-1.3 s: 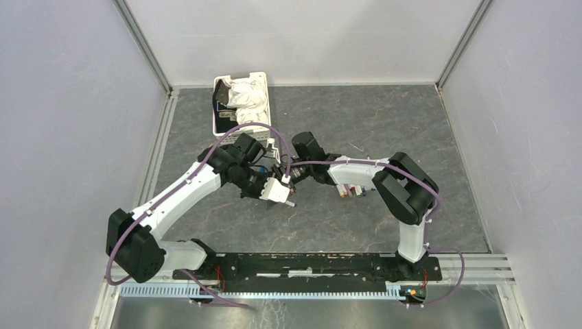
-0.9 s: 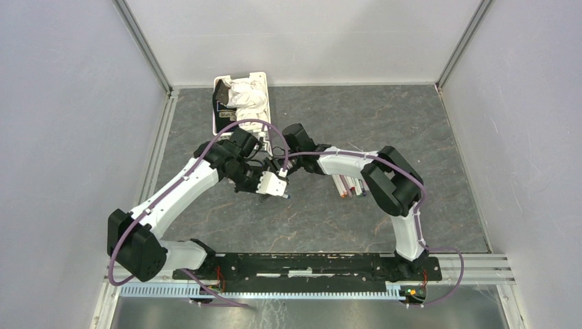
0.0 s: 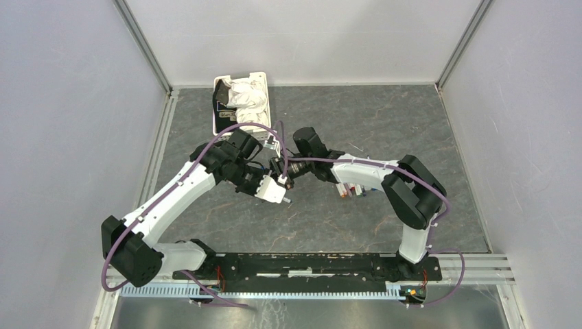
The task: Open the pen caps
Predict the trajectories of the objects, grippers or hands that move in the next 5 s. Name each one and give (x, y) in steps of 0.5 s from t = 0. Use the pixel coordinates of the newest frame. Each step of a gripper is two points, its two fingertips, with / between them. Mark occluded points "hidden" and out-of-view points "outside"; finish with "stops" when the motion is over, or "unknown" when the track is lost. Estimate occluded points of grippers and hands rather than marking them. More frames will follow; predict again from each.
white pen with blue tip: (276, 195) (275, 192) (282, 191) (310, 209) (319, 213) (343, 190) (356, 181) stops
robot's left gripper: (265, 190)/(264, 191) (258, 188)/(257, 190) (274, 179)/(273, 181) (251, 179)/(250, 180) (243, 167)/(242, 169) (257, 171)/(257, 172) (264, 175)/(264, 180) (268, 154)/(270, 176) (254, 133)/(262, 156) (243, 121)/(257, 143) (210, 118)/(231, 132)
robot's right gripper: (262, 199)/(264, 197) (257, 197)/(257, 197) (277, 191)/(278, 190) (277, 200)/(277, 200) (300, 220)/(300, 220) (330, 182)/(331, 181) (341, 166)/(342, 166) (343, 168)/(344, 168) (340, 171)/(344, 170) (342, 173)/(347, 172) (341, 159)/(366, 155)

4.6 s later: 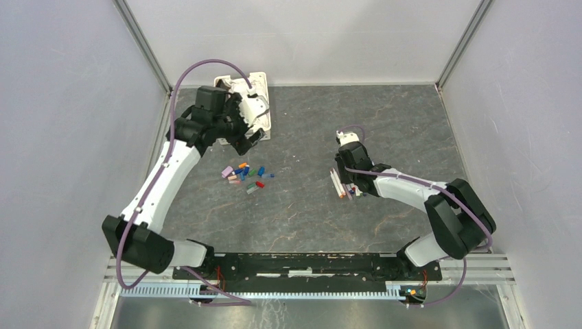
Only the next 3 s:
robot's left gripper: (242, 120)/(257, 142) (209, 120)/(230, 133) (217, 153)/(238, 161) (219, 146)/(241, 152) (218, 155)/(240, 161) (215, 156)/(237, 160) (211, 151)/(234, 153)
robot's right gripper: (342, 173)/(347, 172) (343, 158)/(368, 154) (394, 164)/(421, 169) (403, 170)/(429, 177) (406, 167)/(433, 174) (407, 161)/(434, 170) (401, 159)/(428, 163)

